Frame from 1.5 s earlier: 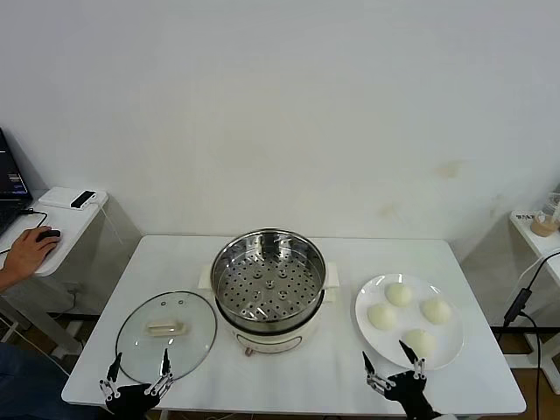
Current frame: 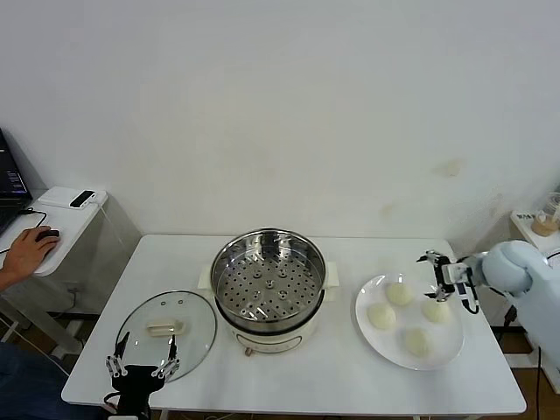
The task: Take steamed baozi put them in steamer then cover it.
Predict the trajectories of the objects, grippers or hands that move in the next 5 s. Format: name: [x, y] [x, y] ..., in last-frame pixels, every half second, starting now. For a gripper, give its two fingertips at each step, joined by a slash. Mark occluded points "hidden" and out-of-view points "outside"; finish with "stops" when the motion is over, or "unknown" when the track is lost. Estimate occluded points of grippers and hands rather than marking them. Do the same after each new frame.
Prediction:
white baozi: [399, 294] [399, 294] [398, 294] [391, 280] [382, 261] [373, 243] [320, 228] [278, 237] [264, 252] stops
robot's left gripper: [125, 316]/[170, 319] [120, 313]/[166, 316] [117, 312]/[163, 315] [116, 312]/[162, 314] [118, 311]/[164, 314] [119, 310]/[164, 314] [115, 310]/[160, 313] [112, 309]/[157, 313] [110, 308]/[154, 312] [110, 306]/[155, 310] [107, 299]/[152, 303]
robot's right gripper: [415, 260]/[424, 291] [402, 269]/[411, 299] [395, 269]/[402, 296] [395, 273]/[401, 294] [397, 258]/[404, 279] [357, 218]/[365, 240] [291, 205]/[303, 226] [255, 229]/[273, 243] [251, 242]/[272, 251] [252, 230]/[280, 246] [309, 210]/[328, 238]

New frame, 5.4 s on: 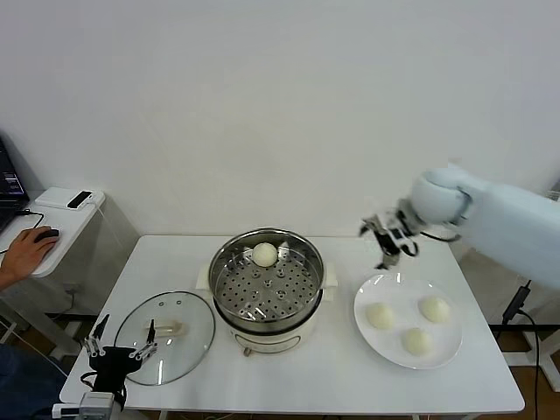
white baozi: [382, 316] [382, 316] [381, 315] [381, 315] [369, 291] [353, 261] [326, 240] [260, 254] [237, 275] stops
robot's left gripper: [106, 298]/[150, 303] [96, 300]/[142, 304] [90, 301]/[136, 305] [88, 300]/[135, 304] [88, 299]/[135, 303] [91, 295]/[138, 300] [89, 292]/[136, 296] [81, 291]/[129, 295] [80, 292]/[128, 295] [79, 290]/[127, 293] [84, 287]/[132, 291]
robot's right gripper: [374, 240]/[386, 273] [392, 281]/[402, 314] [383, 292]/[392, 324] [375, 292]/[382, 321] [381, 291]/[386, 314] [374, 242]/[379, 266] [300, 216]/[304, 241] [247, 244]/[250, 268] [232, 260]/[234, 284] [238, 247]/[241, 279] [299, 226]/[308, 259]

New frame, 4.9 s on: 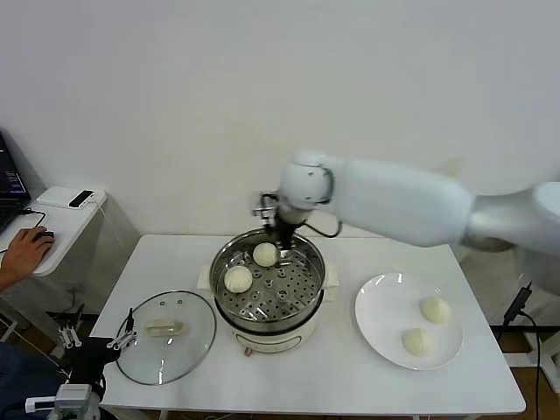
white baozi: [418, 341] [418, 341] [418, 341] [418, 341] [419, 341] [418, 340] [415, 320] [392, 267] [325, 231] [279, 269] [266, 297]
robot's left gripper: [82, 287]/[130, 291] [88, 288]/[135, 293] [88, 293]/[134, 298] [82, 296]/[130, 300] [81, 296]/[128, 299] [81, 295]/[129, 299] [83, 294]/[130, 298] [86, 290]/[133, 295] [79, 292]/[127, 295] [71, 292]/[120, 295] [69, 292]/[119, 294]
robot's right gripper: [282, 227]/[290, 260] [366, 241]/[379, 275] [409, 288]/[423, 324] [421, 316]/[435, 352] [419, 316]/[430, 350] [415, 318]/[422, 344] [417, 304]/[424, 328] [387, 234]/[392, 258] [307, 217]/[316, 240] [265, 257]/[283, 276] [253, 286]/[276, 298]

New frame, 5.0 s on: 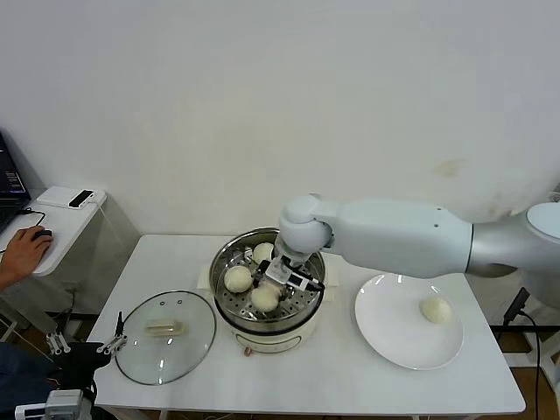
white baozi: [436, 310] [436, 310] [436, 310] [436, 310] [436, 310] [436, 310] [436, 304] [437, 298] [437, 291] [369, 258] [313, 235]
robot's right gripper: [253, 286]/[276, 298] [250, 289]/[283, 303] [271, 239]/[299, 263] [356, 221]/[371, 253] [422, 255]/[433, 288] [444, 279]/[455, 311] [436, 284]/[446, 315] [434, 286]/[440, 309] [432, 266]/[438, 290] [366, 213]/[372, 239] [296, 215]/[301, 241]

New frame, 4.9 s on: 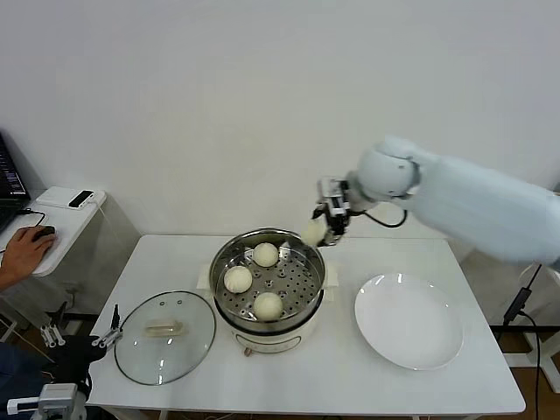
white baozi: [315, 232] [304, 249] [294, 265] [290, 272] stops
robot's left gripper: [64, 284]/[115, 287] [61, 283]/[112, 285] [62, 283]/[113, 285] [62, 281]/[112, 283] [65, 281]/[115, 283] [76, 281]/[124, 285] [87, 276]/[126, 291] [128, 286]/[140, 308] [151, 292]/[155, 314] [158, 288]/[161, 309] [164, 278]/[167, 297]
robot's right gripper: [306, 212]/[311, 238] [289, 238]/[292, 263] [288, 253]/[290, 278] [286, 237]/[288, 270] [282, 207]/[275, 243] [322, 170]/[294, 198] [447, 210]/[407, 217] [490, 257]/[448, 256] [496, 278]/[453, 274] [493, 289]/[450, 285] [486, 293]/[444, 289]

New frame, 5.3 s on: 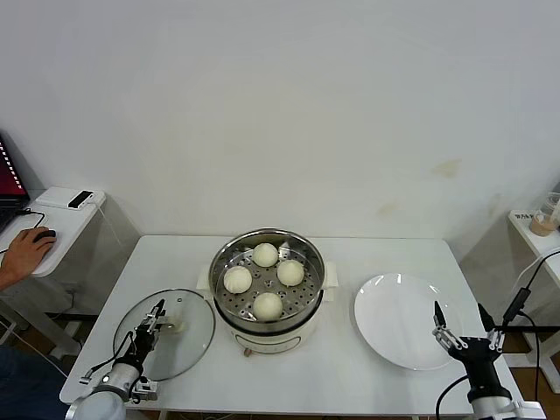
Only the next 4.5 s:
glass lid with cream handle: [164, 334] [150, 332] [126, 311] [123, 276] [176, 269] [225, 266] [256, 266] [265, 268] [266, 270] [267, 273]
robot's left gripper: [163, 283]/[165, 295] [155, 285]/[155, 287] [129, 262]/[130, 264] [121, 225]/[122, 227] [175, 214]/[176, 216] [221, 216]/[222, 218] [257, 212]/[258, 214] [265, 218]/[265, 221] [266, 223]/[266, 226] [265, 219]/[267, 228]
robot's right gripper: [486, 292]/[443, 288] [483, 287]/[440, 285] [477, 283]/[433, 285] [471, 284]/[427, 288] [452, 283]/[410, 289] [433, 284]/[394, 293] [426, 289]/[388, 299] [424, 291]/[386, 301] [421, 291]/[384, 302] [417, 292]/[380, 303]

